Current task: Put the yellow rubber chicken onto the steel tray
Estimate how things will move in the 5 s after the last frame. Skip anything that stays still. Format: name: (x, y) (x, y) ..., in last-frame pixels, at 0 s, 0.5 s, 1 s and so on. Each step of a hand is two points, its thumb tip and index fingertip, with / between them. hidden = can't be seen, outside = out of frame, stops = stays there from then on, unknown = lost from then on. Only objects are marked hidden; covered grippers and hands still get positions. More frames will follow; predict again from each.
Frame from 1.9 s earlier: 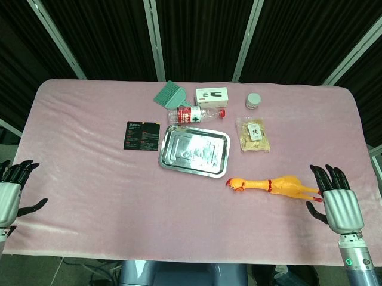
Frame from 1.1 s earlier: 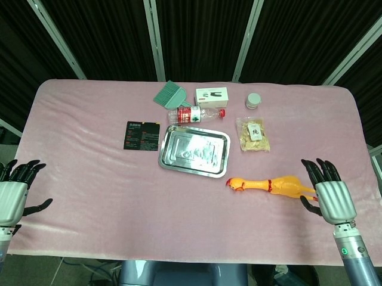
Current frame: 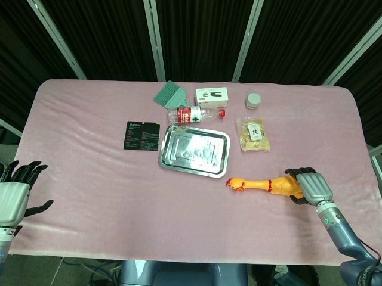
yellow rubber chicken: (276, 187) (275, 185) (272, 184) (264, 185) (263, 182) (269, 177) (257, 176) (233, 179) (220, 175) (219, 172) (219, 171)
steel tray: (195, 151) (195, 151) (195, 151) (190, 152) (187, 151) stops
left hand: (53, 201)/(47, 166) (51, 201)/(46, 167) (50, 201)/(44, 167) (77, 200)/(80, 166) (106, 195)/(113, 162) (118, 191)/(127, 158) (141, 190)/(150, 157) (178, 189)/(188, 158) (204, 190)/(212, 160) (214, 187)/(220, 159) (221, 183)/(226, 159)
right hand: (291, 196)/(285, 172) (290, 195)/(285, 174) (286, 193)/(282, 176) (280, 194)/(277, 175) (279, 191)/(276, 171) (284, 185)/(282, 166) (272, 184)/(270, 165) (248, 187)/(245, 167) (236, 183)/(232, 163) (235, 180)/(232, 160) (235, 178)/(232, 159)

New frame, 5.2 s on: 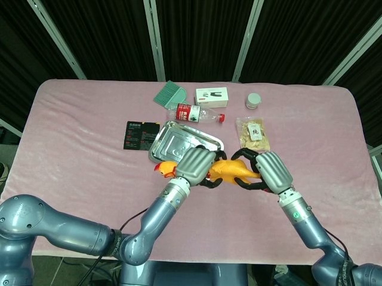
yellow rubber chicken: (219, 171) (220, 170) (224, 167) (224, 167) (224, 168) (223, 167) (228, 165) (227, 164) (226, 166) (228, 165) (237, 163)
left hand: (221, 179)/(226, 159) (223, 176)/(224, 158) (218, 177)/(221, 157) (218, 177)/(224, 149) (221, 173)/(224, 157) (221, 172)/(223, 156) (220, 180)/(224, 146) (222, 177)/(225, 147) (222, 169)/(224, 155) (221, 168)/(222, 151) (211, 171)/(213, 138)
right hand: (235, 178)/(232, 159) (236, 177)/(232, 157) (240, 174)/(237, 155) (240, 174)/(237, 155) (239, 175)/(236, 155) (239, 175)/(236, 155) (243, 172)/(241, 152) (242, 171)/(241, 152) (242, 172)/(241, 153) (244, 172)/(242, 153) (252, 170)/(251, 152)

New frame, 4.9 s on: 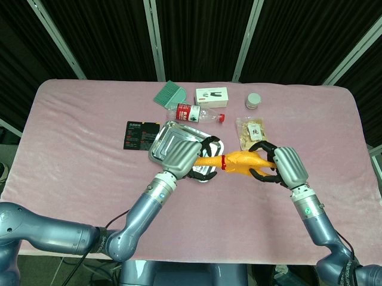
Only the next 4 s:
yellow rubber chicken: (235, 163) (244, 166) (223, 169) (207, 159) (195, 154) (189, 153) stops
left hand: (216, 173)/(219, 140) (189, 162)/(191, 127) (148, 157)/(147, 122) (119, 166)/(118, 133) (106, 170)/(103, 138) (101, 169)/(98, 137) (99, 169)/(95, 136) (92, 166)/(87, 133) (81, 173)/(76, 142)
right hand: (250, 170)/(249, 151) (260, 173)/(259, 155) (237, 174)/(236, 156) (221, 164)/(220, 147) (209, 159)/(208, 143) (203, 159)/(204, 138) (205, 162)/(207, 127) (228, 150)/(229, 121) (272, 162)/(273, 131)

